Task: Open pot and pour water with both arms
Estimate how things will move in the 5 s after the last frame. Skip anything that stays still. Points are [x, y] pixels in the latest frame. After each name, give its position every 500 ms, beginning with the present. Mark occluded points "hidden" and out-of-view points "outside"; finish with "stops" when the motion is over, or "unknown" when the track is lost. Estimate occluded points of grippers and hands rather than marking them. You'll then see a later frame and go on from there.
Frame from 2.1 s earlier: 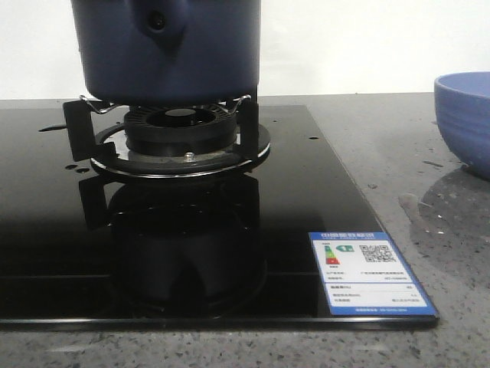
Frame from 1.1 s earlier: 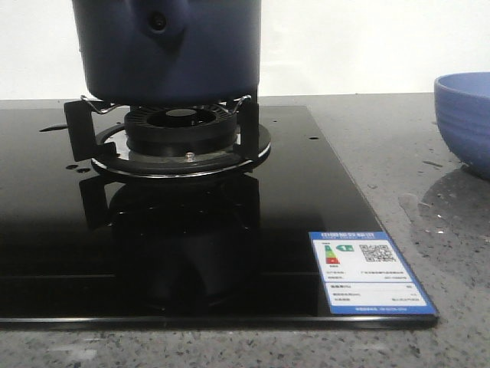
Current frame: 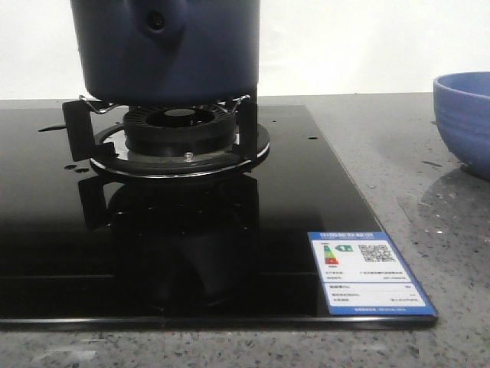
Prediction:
light blue bowl: [467, 121] [467, 121] [462, 97] hidden hidden hidden hidden hidden hidden hidden hidden

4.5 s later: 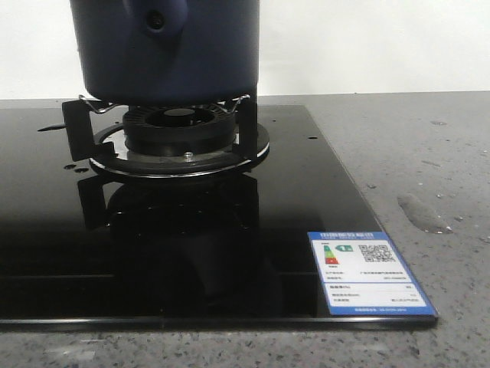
light blue bowl: hidden hidden hidden [472, 114] [473, 127] stops

